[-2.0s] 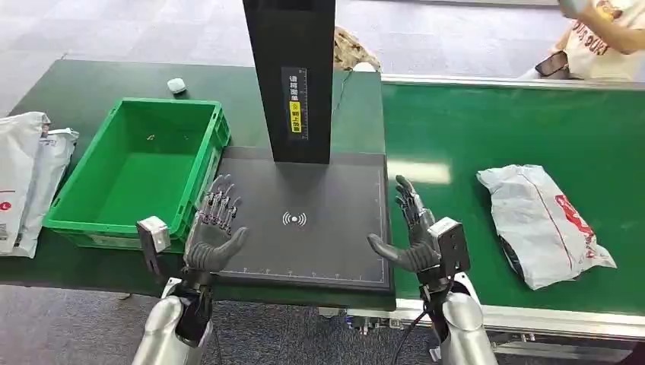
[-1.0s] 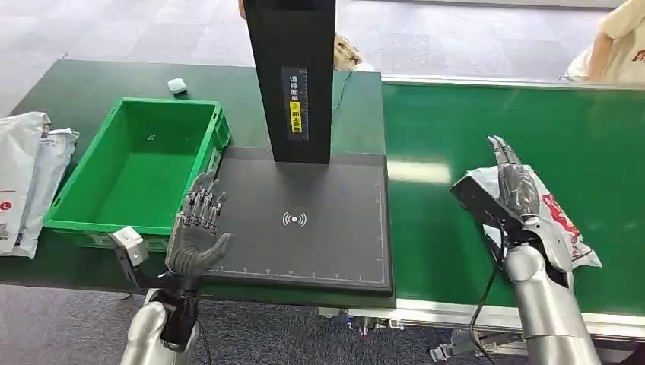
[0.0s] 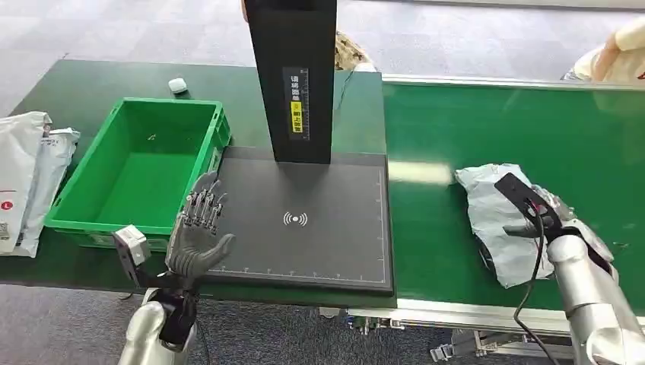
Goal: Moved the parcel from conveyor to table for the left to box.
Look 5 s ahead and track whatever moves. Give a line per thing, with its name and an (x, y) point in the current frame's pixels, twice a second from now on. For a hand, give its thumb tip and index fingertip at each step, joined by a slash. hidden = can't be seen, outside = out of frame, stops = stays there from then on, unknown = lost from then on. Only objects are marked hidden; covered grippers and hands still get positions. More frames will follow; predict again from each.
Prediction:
white parcel bag with red and black print: (517, 225) (510, 223) (506, 217) (514, 190) (559, 126) (548, 83) (378, 154) (332, 201) (329, 207) stops
left robot hand: (233, 236)/(216, 172) (234, 237)/(216, 175) (235, 237)/(218, 177) (231, 240)/(212, 181) (231, 237)/(211, 178) (233, 232)/(213, 171) (233, 230)/(214, 169) (230, 232)/(212, 173) (229, 233)/(210, 174) (226, 234)/(209, 174) (269, 238)/(260, 187)
right robot hand: (504, 230)/(533, 189) (512, 247)/(534, 212) (510, 241)/(531, 214) (520, 206)/(544, 189) (566, 156)/(593, 138) (569, 123)/(599, 98) (417, 167)/(422, 133) (359, 205)/(350, 183) (353, 207)/(349, 170) (355, 192)/(354, 117) (380, 178)/(402, 107)

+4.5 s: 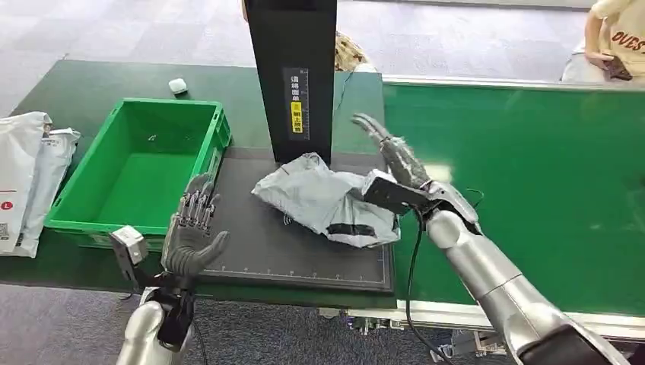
white parcel bag with red and black print: (329, 203) (331, 207) (334, 211) (336, 214) (336, 215) (318, 201) (300, 186) (211, 124) (118, 117) (114, 166) (120, 182)
white parcel bag with red print: hidden hidden hidden (641, 182) (639, 186) (636, 188) (634, 190) (632, 193) (629, 196) (627, 200) (626, 203)
left robot hand: (226, 234)/(209, 174) (269, 238)/(260, 187) (313, 242)/(311, 200) (348, 245)/(352, 211) (344, 239)/(343, 219) (332, 220)/(322, 197) (318, 199)/(302, 172) (213, 144)/(183, 116) (123, 102)/(89, 87) (138, 144)/(111, 135) (154, 145)/(113, 124)
right robot hand: (355, 192)/(354, 117) (380, 178)/(402, 107) (404, 163)/(450, 96) (425, 152)/(489, 88) (430, 155)/(493, 92) (444, 163)/(512, 100) (458, 169)/(531, 106) (475, 182)/(552, 121) (476, 179)/(555, 115) (450, 164)/(519, 98) (447, 169)/(513, 106)

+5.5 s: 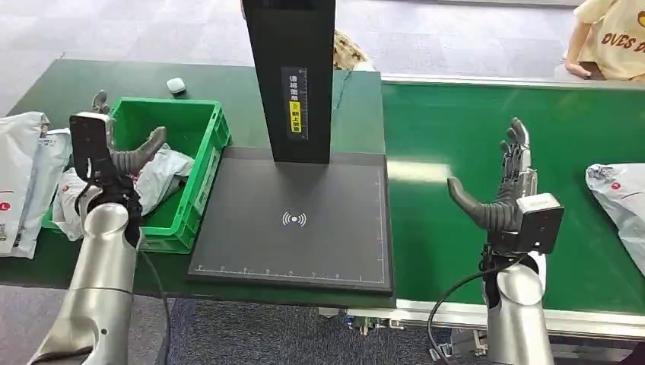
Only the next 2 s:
white parcel bag with red print: (624, 207) (622, 210) (620, 213) (618, 217) (616, 220)
left robot hand: (163, 130)/(103, 93) (179, 157)/(138, 106) (191, 182)/(157, 128) (203, 207)/(176, 150) (213, 227)/(192, 167)
right robot hand: (450, 179)/(516, 119) (443, 189)/(500, 128) (423, 202)/(472, 142) (402, 215)/(444, 155) (385, 226)/(422, 166)

